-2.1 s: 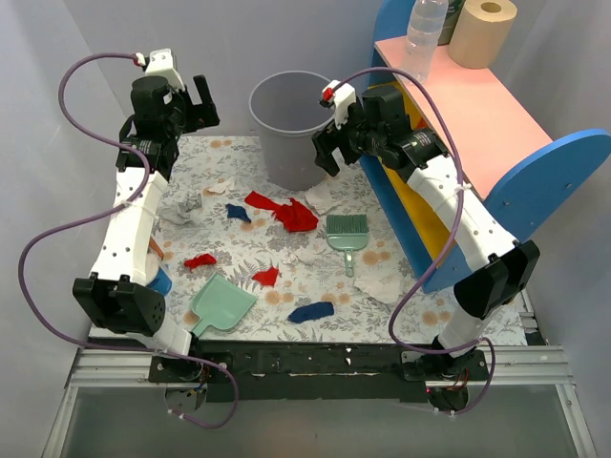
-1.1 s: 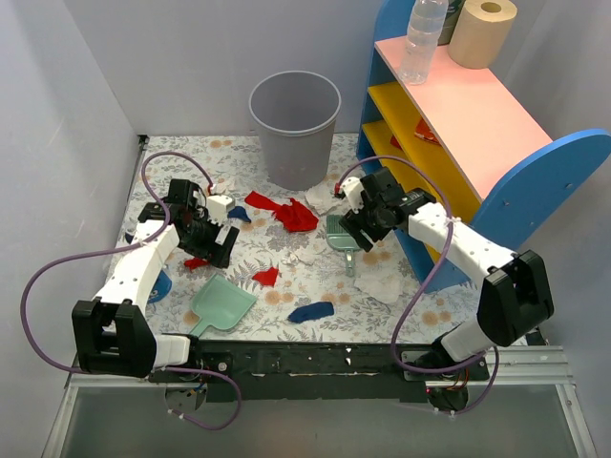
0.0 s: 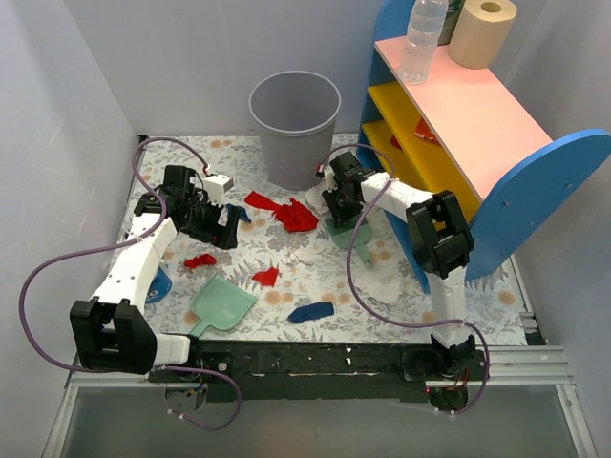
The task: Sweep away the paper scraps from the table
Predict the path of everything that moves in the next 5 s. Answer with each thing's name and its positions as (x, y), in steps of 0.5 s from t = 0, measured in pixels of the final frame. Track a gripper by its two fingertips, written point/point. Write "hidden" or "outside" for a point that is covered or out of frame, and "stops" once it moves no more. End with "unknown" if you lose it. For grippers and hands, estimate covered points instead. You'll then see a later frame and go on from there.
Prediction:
green hand brush: (350, 238) (341, 213) (320, 179) (304, 144) (299, 146) (297, 157) (290, 170) (291, 135) (298, 137) (296, 143) (297, 158)
robot's left gripper: (210, 234)/(238, 245) (228, 223)/(252, 234) (252, 197)/(272, 209) (281, 157)/(303, 178) (290, 156)/(297, 162) (287, 164)/(289, 166) (274, 189)/(277, 192) (281, 154)/(284, 156) (289, 155)/(291, 157) (269, 145)/(292, 173) (281, 138)/(294, 168)
robot's right gripper: (337, 225)/(342, 222) (342, 209)/(342, 209) (315, 175)/(315, 175) (296, 125)/(296, 125) (293, 125)/(293, 125) (302, 155)/(312, 145) (318, 186)/(331, 160) (301, 185)/(304, 173) (300, 183)/(298, 179) (307, 182)/(307, 182) (312, 197)/(312, 196)

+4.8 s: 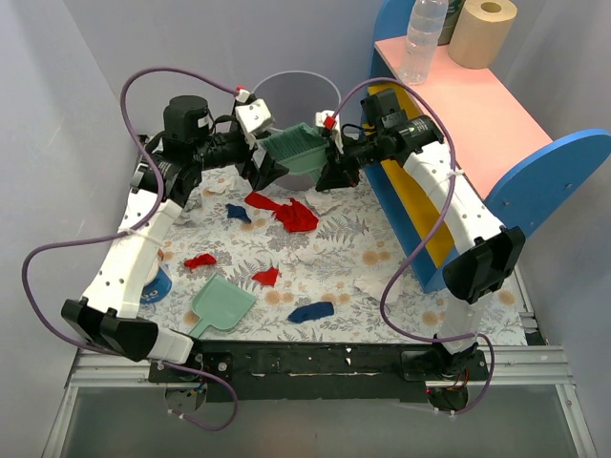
green hand brush: (297, 153) (298, 166) (297, 168) (278, 173) (278, 167) (276, 162) (274, 186) (269, 187) (263, 212) (266, 212) (269, 206)
robot's left gripper: (271, 135)/(290, 170) (291, 156)/(295, 169) (292, 174)/(293, 177) (274, 173)/(276, 175) (277, 166)/(279, 167) (257, 143)/(276, 173) (272, 148)/(278, 170) (278, 172)/(279, 178) (272, 198)/(274, 201) (272, 189)/(273, 192) (276, 186)/(277, 189)
robot's right gripper: (315, 187)/(315, 186) (311, 198)/(311, 197) (308, 200)/(310, 187) (316, 192)/(316, 184) (308, 190)/(307, 189) (307, 183)/(307, 183) (312, 196)/(312, 196) (306, 188)/(306, 188) (306, 201)/(309, 174) (303, 197)/(301, 171) (296, 192)/(293, 176)

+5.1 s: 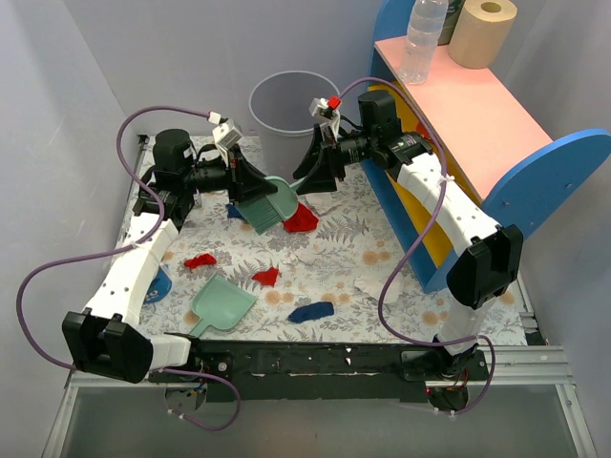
green hand brush: (270, 204) (272, 204) (271, 206) (272, 206) (276, 202) (299, 195) (317, 209) (317, 210) (317, 212) (319, 213) (321, 216)
green dustpan: (221, 305) (221, 305) (221, 305) (221, 305) (221, 305) (221, 305) (221, 305) (223, 306) (231, 297) (241, 279) (241, 279)
robot's left gripper: (277, 185)/(278, 188) (278, 184)/(279, 187) (277, 187)/(278, 189) (278, 187)/(279, 189) (273, 179)/(279, 187) (215, 214)/(242, 227) (199, 277)/(216, 287) (200, 292)/(206, 296) (217, 280)/(219, 281) (217, 255)/(238, 266) (204, 292)/(222, 311)
robot's right gripper: (295, 190)/(293, 176) (296, 194)/(295, 185) (298, 191)/(296, 186) (297, 189)/(296, 186) (296, 186)/(296, 185) (323, 187)/(324, 186) (333, 201)/(334, 200) (332, 201)/(332, 200) (331, 201)/(332, 200) (335, 204)/(336, 203) (336, 206)/(337, 205)

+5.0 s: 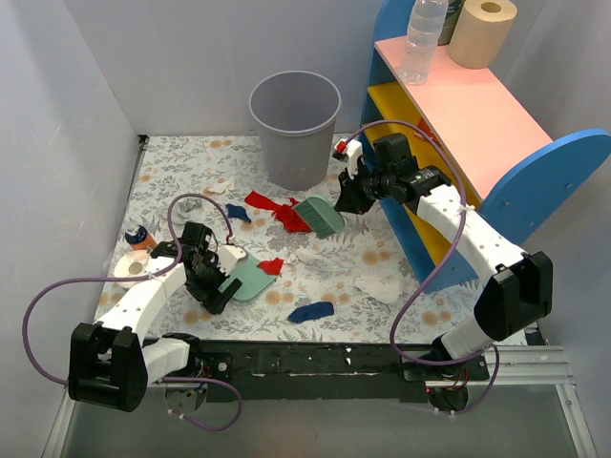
green hand brush: (321, 216) (321, 216) (323, 218) (329, 235) (322, 275) (312, 289) (296, 272) (303, 284) (277, 237) (294, 228) (357, 248)
green dustpan: (241, 279) (241, 279) (240, 278) (239, 279) (235, 286) (230, 285) (226, 283) (224, 283) (223, 283) (228, 286) (247, 294)
small red paper scrap: (271, 266) (271, 266) (271, 266) (271, 266) (271, 266) (271, 266) (271, 266) (271, 266) hidden (263, 229) (264, 228)
long blue paper scrap: (311, 312) (311, 312) (311, 312) (311, 312) (311, 312) (311, 312) (311, 312) (311, 312) (280, 264) (271, 245) (271, 245)
small white paper scrap: (305, 256) (305, 256) (305, 256) (305, 256) (305, 256) (305, 256) (305, 256) (305, 256) (295, 241) (288, 235) (288, 235)
robot's left gripper: (204, 292)/(223, 311) (205, 297)/(218, 311) (213, 300)/(218, 306) (203, 296)/(208, 304) (199, 299)/(203, 307) (194, 300)/(199, 308) (189, 298)/(194, 306) (185, 299)/(191, 307) (181, 299)/(187, 307) (191, 296)/(195, 305) (213, 303)/(216, 311)
robot's right gripper: (336, 206)/(337, 206) (336, 206)/(336, 206) (336, 207)/(337, 206) (344, 228)/(344, 227) (335, 259)/(335, 258) (320, 262)/(320, 262) (309, 250)/(308, 249) (315, 265)/(315, 265) (289, 223)/(289, 222) (307, 213)/(308, 213) (365, 237)/(365, 236)

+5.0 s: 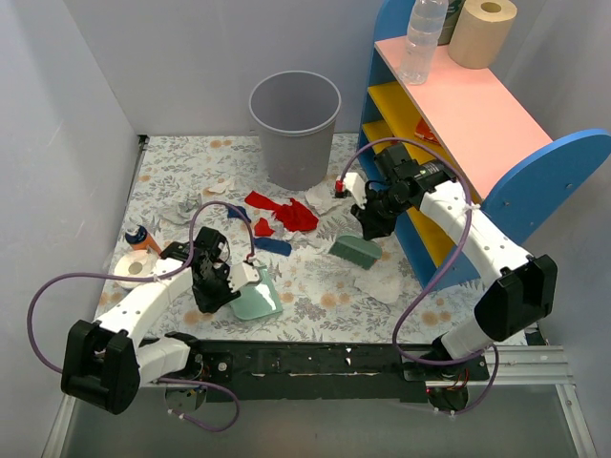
green hand brush: (357, 248) (377, 265) (366, 263) (314, 222) (330, 188) (309, 198) (281, 220) (290, 214) (275, 231) (278, 221) (276, 206)
green dustpan: (247, 294) (250, 297) (248, 297) (250, 292) (240, 284) (237, 281) (244, 269) (239, 276) (247, 271) (251, 264) (258, 262)
large crumpled red paper scrap: (296, 216) (296, 216) (296, 215) (294, 215) (296, 216) (295, 217) (269, 239) (270, 240) (265, 252) (268, 248) (278, 241)
small red paper scrap: (264, 228) (264, 228) (264, 228) (264, 228) (264, 228) (264, 228) (250, 231) (249, 231) (243, 240) (243, 234) (244, 234)
long blue paper scrap: (271, 245) (271, 245) (271, 245) (271, 245) (271, 245) (271, 245) hidden (252, 245) (244, 275) (249, 268) (257, 264)
large white paper scrap: (379, 288) (378, 289) (365, 286) (311, 262) stops
small white paper scrap: (288, 235) (288, 235) (288, 235) (288, 235) (288, 235) (288, 235) (269, 261) (265, 260) (263, 275) (265, 271) (272, 267)
robot's left gripper: (213, 303)/(216, 311) (217, 300)/(222, 314) (211, 305)/(213, 314) (212, 300)/(214, 309) (201, 293)/(205, 301) (199, 292)/(203, 300) (208, 282)/(212, 289) (202, 284)/(207, 292) (206, 287)/(211, 294) (216, 281)/(220, 288) (224, 279)/(229, 286)
robot's right gripper: (364, 237)/(365, 236) (388, 254)/(388, 253) (374, 252)/(374, 251) (326, 210)/(326, 209) (337, 183)/(338, 182) (313, 192)/(314, 191) (290, 212)/(291, 211) (304, 191)/(304, 190) (280, 223)/(281, 222) (286, 212)/(286, 211) (284, 198)/(284, 197)

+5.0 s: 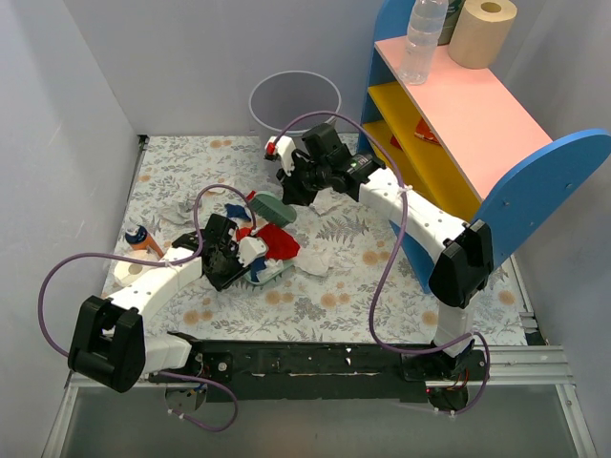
green hand brush: (275, 208) (284, 178) (285, 192) (275, 207) (279, 198) (298, 171) (345, 177) (347, 211) (339, 218) stops
green dustpan: (258, 262) (262, 257) (262, 253) (262, 245) (264, 237) (264, 225) (262, 177) (260, 104) (270, 70) (270, 53) (275, 61)
large crumpled red paper scrap: (278, 241) (279, 235) (277, 231) (275, 235) (270, 236) (275, 224) (267, 183) (265, 114) (275, 81) (275, 72) hidden
long blue paper scrap: (257, 264) (259, 260) (259, 256) (260, 251) hidden hidden (250, 198) hidden hidden (250, 53) (271, 60)
small white paper scrap: (272, 267) (273, 262) (273, 258) (272, 256) (271, 254) (272, 244) (268, 202) (267, 135) (276, 102) (277, 96) hidden
robot's left gripper: (224, 279)/(229, 287) (226, 276)/(231, 283) (227, 274)/(233, 281) (230, 266)/(236, 273) (233, 262)/(239, 268) (237, 252)/(243, 258) (227, 217)/(235, 223) (231, 153)/(239, 158) (239, 116)/(247, 121) (229, 76)/(234, 85) (230, 51)/(229, 60)
robot's right gripper: (284, 199)/(285, 198) (292, 173)/(293, 172) (298, 187)/(299, 186) (284, 199)/(285, 198) (287, 185)/(288, 184) (305, 164)/(305, 163) (357, 173)/(358, 173) (358, 207)/(359, 206) (351, 213)/(352, 212) stops

